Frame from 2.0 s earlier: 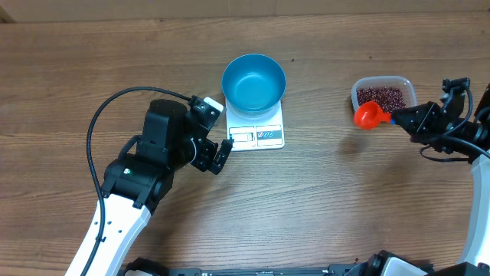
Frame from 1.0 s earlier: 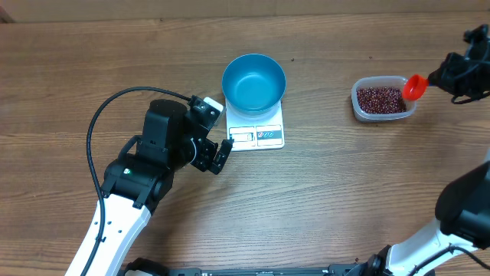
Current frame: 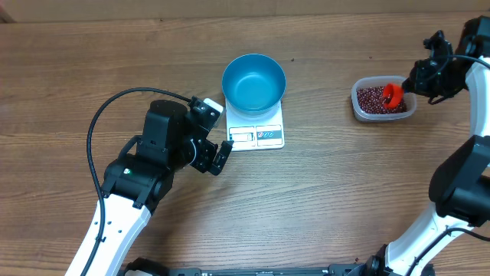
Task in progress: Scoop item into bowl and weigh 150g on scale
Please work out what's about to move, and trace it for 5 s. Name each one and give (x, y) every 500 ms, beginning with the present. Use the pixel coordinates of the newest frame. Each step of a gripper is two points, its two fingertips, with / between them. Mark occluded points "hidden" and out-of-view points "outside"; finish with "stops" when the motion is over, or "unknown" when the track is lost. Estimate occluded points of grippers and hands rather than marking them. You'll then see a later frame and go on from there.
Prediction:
red scoop with blue handle: (395, 94) (383, 97) (379, 99) (389, 95) (395, 90) (372, 81) (321, 74) (283, 72) (264, 72) hidden hidden
robot's right gripper: (403, 87)/(403, 87) (386, 89)/(386, 89) (387, 91)/(387, 91) (411, 89)/(411, 89) (421, 88)/(421, 88) (403, 79)/(403, 79) (344, 69)/(344, 69) (289, 62)/(289, 62) (269, 65)/(269, 65) (272, 64)/(272, 64) (267, 66)/(267, 66)

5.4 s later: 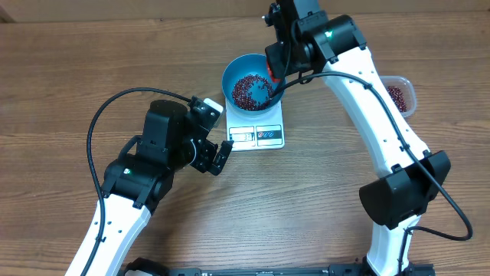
red scoop with blue handle: (274, 70) (281, 61) (309, 55) (396, 69) (409, 91) (406, 101) (397, 102) (386, 102) (382, 101) (387, 99) (380, 94)
robot's right gripper: (277, 62)/(277, 62) (270, 67)/(270, 67) (321, 43)/(321, 43) (416, 60)/(416, 60) (416, 83)/(416, 83) (412, 90)/(412, 90) (401, 94)/(401, 94) (382, 94)/(382, 94) (391, 97)/(391, 97) (404, 94)/(404, 94) (417, 92)/(417, 92)

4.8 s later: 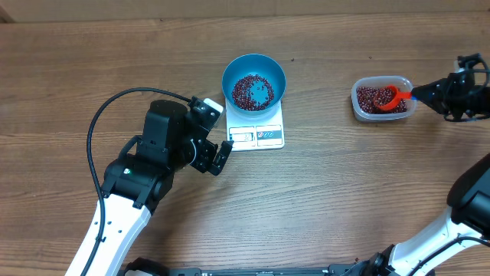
red scoop with blue handle: (390, 97) (364, 89) (337, 81) (310, 73) (268, 74) (266, 66) hidden hidden (346, 56) (385, 74) (397, 93)
robot's right gripper: (414, 93)/(414, 93) (415, 88)/(415, 88) (396, 76)/(396, 76) (333, 68)/(333, 68) (286, 64)/(286, 64) (270, 62)/(270, 62) (273, 61)/(273, 61) (268, 65)/(268, 65) (309, 54)/(309, 54) (413, 64)/(413, 64) (404, 88)/(404, 88)

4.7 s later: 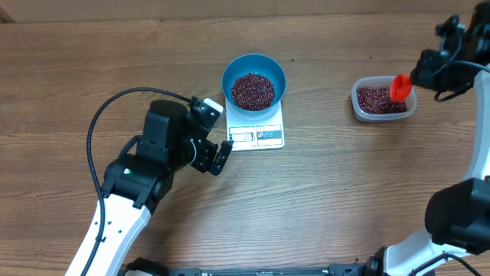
red scoop with blue handle: (402, 87) (393, 97) (381, 100) (375, 100) (384, 98) (377, 93) (340, 86) (304, 78) (271, 70) (258, 71) hidden
robot's right gripper: (412, 80)/(412, 80) (401, 91)/(401, 91) (384, 95)/(384, 95) (378, 95)/(378, 95) (408, 99)/(408, 99) (414, 93)/(414, 93) (406, 84)/(406, 84) (340, 72)/(340, 72) (289, 64)/(289, 64) (266, 67)/(266, 67) (267, 67)/(267, 67)

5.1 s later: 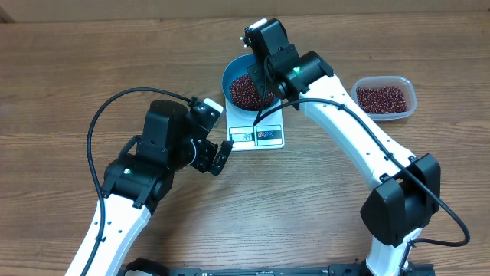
red scoop with blue handle: hidden (308, 51) (364, 59) (398, 87) (389, 100) (387, 99) (384, 99) (379, 96) (364, 85) (337, 75) (288, 65)
robot's right gripper: (267, 67)/(267, 67) (287, 55)/(287, 55) (394, 56)/(394, 56) (404, 87)/(404, 87) (396, 94)/(396, 94) (382, 93)/(382, 93) (386, 92)/(386, 92) (404, 93)/(404, 93) (405, 86)/(405, 86) (359, 72)/(359, 72) (303, 56)/(303, 56)

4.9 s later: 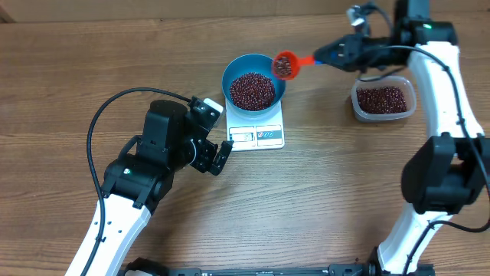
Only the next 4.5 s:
red scoop with blue handle: (291, 64) (274, 68) hidden hidden hidden (339, 54) (396, 82) (398, 90) (398, 98) (391, 98)
robot's right gripper: (313, 57)/(313, 57) (282, 60)/(282, 60) (277, 63)/(277, 63) (272, 65)/(272, 65) (278, 62)/(278, 62) (355, 49)/(355, 49) (403, 70)/(403, 70) (405, 79)/(405, 79) (399, 86)/(399, 86) (391, 86)/(391, 86)

